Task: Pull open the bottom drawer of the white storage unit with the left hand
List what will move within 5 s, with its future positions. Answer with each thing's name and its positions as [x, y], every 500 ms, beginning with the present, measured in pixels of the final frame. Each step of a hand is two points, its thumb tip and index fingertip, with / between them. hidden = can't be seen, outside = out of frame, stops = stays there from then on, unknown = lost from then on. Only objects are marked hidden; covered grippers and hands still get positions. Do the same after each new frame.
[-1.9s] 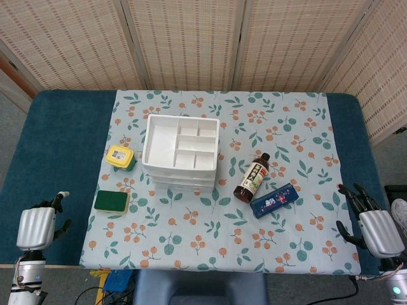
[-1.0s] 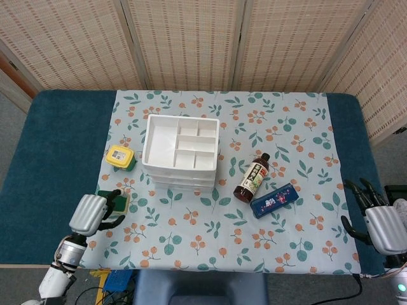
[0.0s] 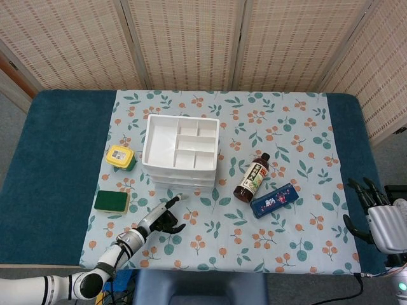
left robot hand: [185, 224]/[188, 196] [189, 215]/[189, 194] [191, 212]/[190, 194] [192, 206]/[189, 191] [191, 203]/[189, 190] [191, 200]/[189, 189] [191, 199]/[189, 189] [192, 201]/[191, 191] [190, 206]/[191, 195] [185, 210]/[186, 196] [175, 209]/[174, 190]

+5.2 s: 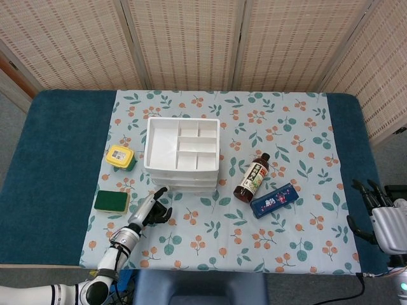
clear plastic drawer: [185, 178] [185, 178] [185, 178] [185, 182] [185, 189] [186, 200] stops
small gold trinket: hidden hidden hidden hidden [178, 191] [178, 203] [177, 205] [177, 205] [177, 205] [177, 205] hidden
left robot hand: [171, 208]/[170, 187] [172, 207]/[171, 186] [173, 206]/[173, 187] [174, 209]/[175, 192] [175, 214]/[176, 200] [176, 225]/[178, 211] [173, 226]/[175, 212] [173, 225]/[177, 208] [169, 216]/[178, 199] [172, 208]/[182, 190] [194, 201]/[178, 191]

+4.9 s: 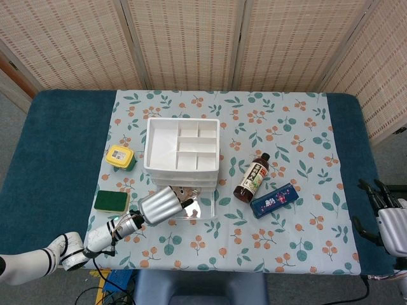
left robot hand: [193, 200]/[177, 191] [197, 203]/[182, 191] [196, 206]/[182, 192] [196, 206]/[182, 192] [196, 206]/[183, 193] [195, 205]/[184, 194] [193, 204]/[184, 196] [193, 203]/[184, 196] [191, 203]/[183, 196] [186, 201]/[178, 196] [158, 199]/[149, 196]

